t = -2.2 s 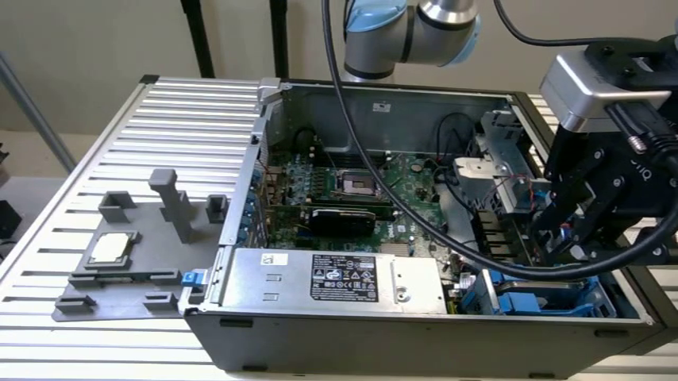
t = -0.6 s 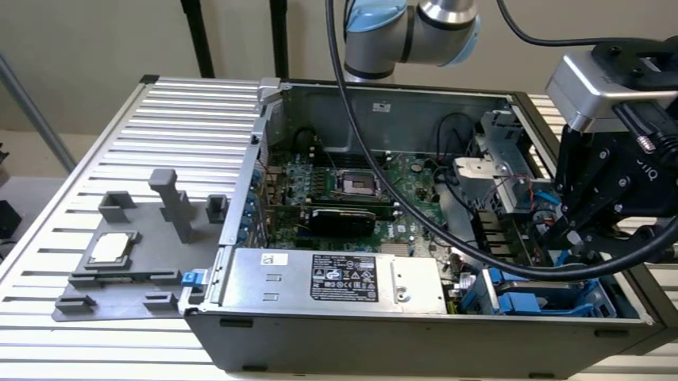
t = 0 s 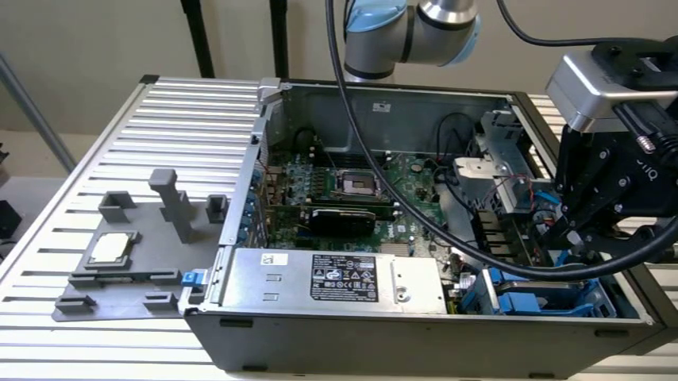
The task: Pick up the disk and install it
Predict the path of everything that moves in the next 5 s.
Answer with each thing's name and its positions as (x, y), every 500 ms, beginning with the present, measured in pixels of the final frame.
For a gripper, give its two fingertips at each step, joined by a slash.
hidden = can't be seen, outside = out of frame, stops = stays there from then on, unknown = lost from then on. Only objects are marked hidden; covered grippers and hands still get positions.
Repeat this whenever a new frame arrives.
gripper: (555, 241)/(555, 242) (558, 241)/(558, 242) (579, 242)/(579, 242) (602, 242)/(602, 242) (612, 241)/(612, 242) (599, 236)/(599, 236) (587, 231)/(587, 231) (581, 231)/(582, 231) (576, 234)/(576, 234) (568, 238)/(568, 238) (554, 237)/(557, 243)

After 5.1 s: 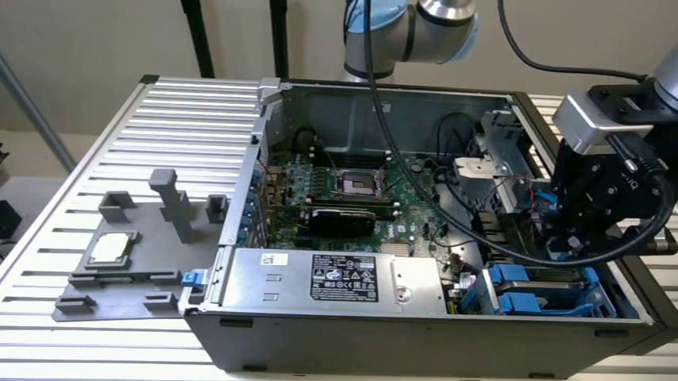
gripper: (550, 235)/(556, 245) (537, 231)/(546, 249) (539, 239)/(548, 257) (548, 250)/(558, 268) (565, 254)/(575, 274) (583, 256)/(594, 275) (588, 257)/(600, 276) stops

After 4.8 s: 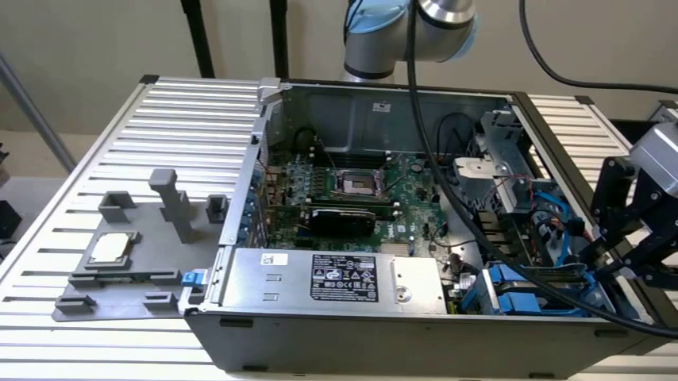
gripper: (589, 256)/(602, 275) (587, 257)/(600, 276) (584, 258)/(597, 277) (584, 257)/(597, 276) (586, 255)/(600, 274) (585, 256)/(598, 274) (583, 255)/(597, 274) (585, 258)/(593, 268) (585, 259)/(590, 265) (572, 257)/(577, 263) (558, 258)/(562, 264)

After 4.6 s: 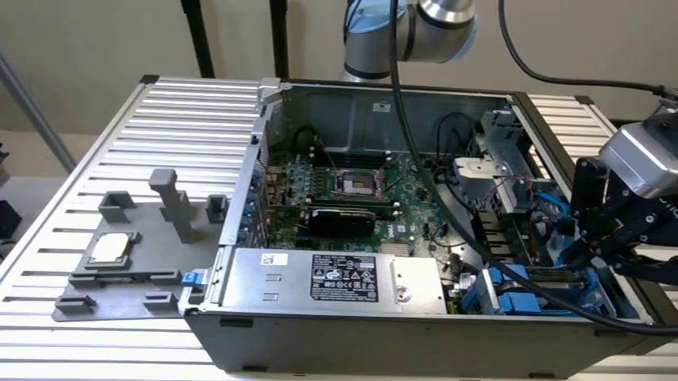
gripper: (569, 257)/(573, 263) (557, 258)/(561, 264) (557, 260)/(561, 266) (557, 263)/(560, 269) (557, 263)/(560, 269) (558, 264)/(561, 270) (555, 264)/(559, 270) stops

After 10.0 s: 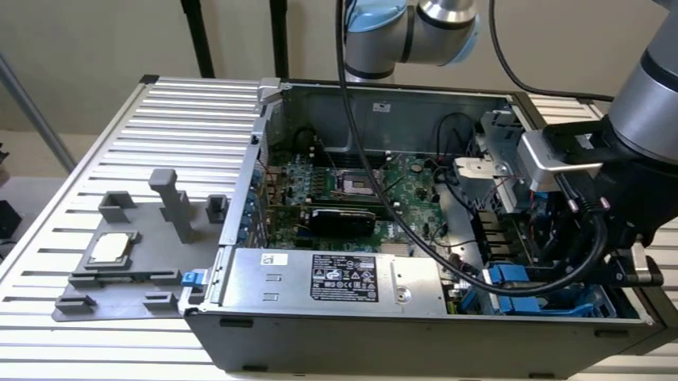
gripper: (553, 257)/(562, 274) (548, 254)/(556, 272) (530, 255)/(538, 273) (522, 256)/(530, 274) (518, 255)/(525, 274) (518, 255)/(525, 274) (518, 255)/(525, 274) (518, 254)/(526, 273) (523, 241)/(531, 259) (529, 229)/(537, 247) (536, 222)/(544, 240)

